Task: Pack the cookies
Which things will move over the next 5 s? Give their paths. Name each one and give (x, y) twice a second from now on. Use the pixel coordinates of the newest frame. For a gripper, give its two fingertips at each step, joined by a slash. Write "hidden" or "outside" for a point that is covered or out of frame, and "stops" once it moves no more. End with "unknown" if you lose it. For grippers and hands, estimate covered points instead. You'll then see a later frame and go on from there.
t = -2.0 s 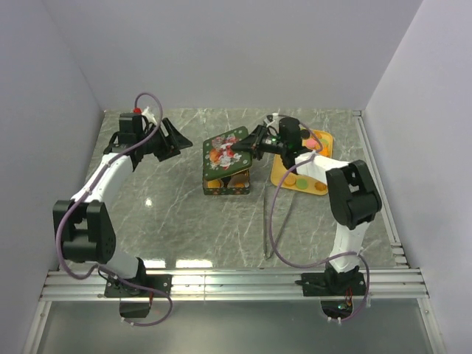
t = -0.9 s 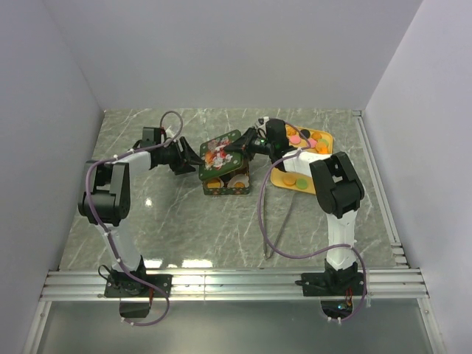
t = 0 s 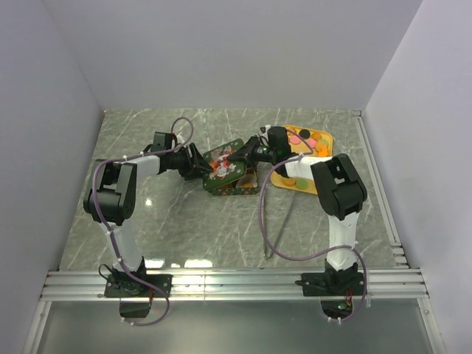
green Christmas tin lid: (224, 164) (232, 166) (237, 168) (243, 172) (247, 174) (250, 174) (253, 176) stops
green cookie tin base: (235, 173) (237, 175) (241, 177) (245, 178) (248, 179) (251, 179) (254, 180) (253, 180) (255, 180) (255, 179) (256, 176)
metal tongs: (274, 223) (274, 223) (274, 223) (277, 224) (279, 225) (280, 225) stops
robot's left gripper: (205, 176)/(213, 170) (210, 177)/(218, 170) (217, 179)/(224, 172) (221, 180)/(228, 174) (225, 182)/(233, 176) (227, 180)/(235, 175) (229, 181)/(237, 176) (229, 181)/(237, 175) (233, 184)/(242, 179) (232, 185)/(241, 179) (232, 177)/(241, 170)
robot's right gripper: (227, 159)/(227, 160) (234, 160)/(234, 161) (240, 163)/(240, 164) (243, 164)/(247, 173) (253, 165)/(261, 175) (268, 165)/(277, 174) (276, 170)/(277, 171) (277, 173)/(277, 174) (278, 175)/(279, 176) (276, 170)/(277, 171) (277, 166)/(279, 168)

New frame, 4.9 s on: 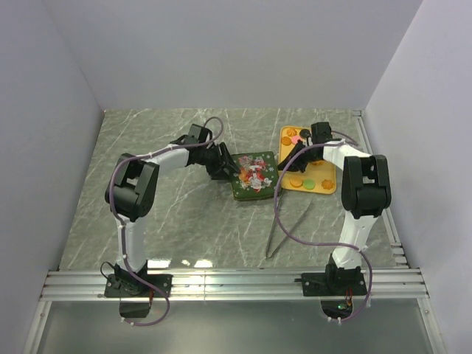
green Christmas tin lid: (255, 176) (257, 170) (257, 167) (257, 167) (257, 164) (257, 154) (259, 145) (259, 137) (260, 133) stops
green cookie tin base: (255, 178) (257, 172) (257, 170) (257, 170) (257, 167) (257, 158) (259, 149) (259, 141) (260, 137) stops
robot's left gripper: (231, 179)/(240, 172) (234, 172)/(243, 165) (235, 168)/(244, 161) (234, 162)/(246, 155) (234, 156)/(251, 147) (220, 154)/(239, 145) (220, 156)/(240, 148) (225, 133)/(243, 125) (243, 113)/(243, 113) (247, 116)/(247, 116) (235, 113)/(245, 104)
robot's right gripper: (277, 168)/(277, 168) (272, 154)/(276, 156) (251, 191)/(254, 191) (246, 199)/(248, 199) (250, 193)/(252, 193) (251, 178)/(253, 178) (254, 165)/(256, 165) (254, 157)/(256, 157) (256, 155)/(258, 155) stops

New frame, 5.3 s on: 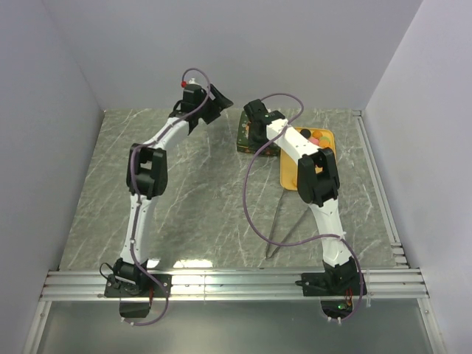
robot's left gripper: (220, 115)/(232, 104) (206, 112)/(219, 101) (192, 127)/(206, 117) (161, 147)/(181, 137) (125, 184)/(149, 172) (124, 189)/(148, 180) (125, 178)/(148, 169) (132, 172)/(155, 166) stops
robot's right gripper: (254, 152)/(256, 152) (253, 146)/(256, 147) (254, 142)/(258, 142) (273, 156)/(282, 157) (279, 177)/(298, 176) (282, 178)/(303, 176) (287, 181)/(309, 179) (281, 182)/(303, 180) (294, 179)/(318, 179) (307, 183)/(331, 185) (308, 164)/(332, 166)

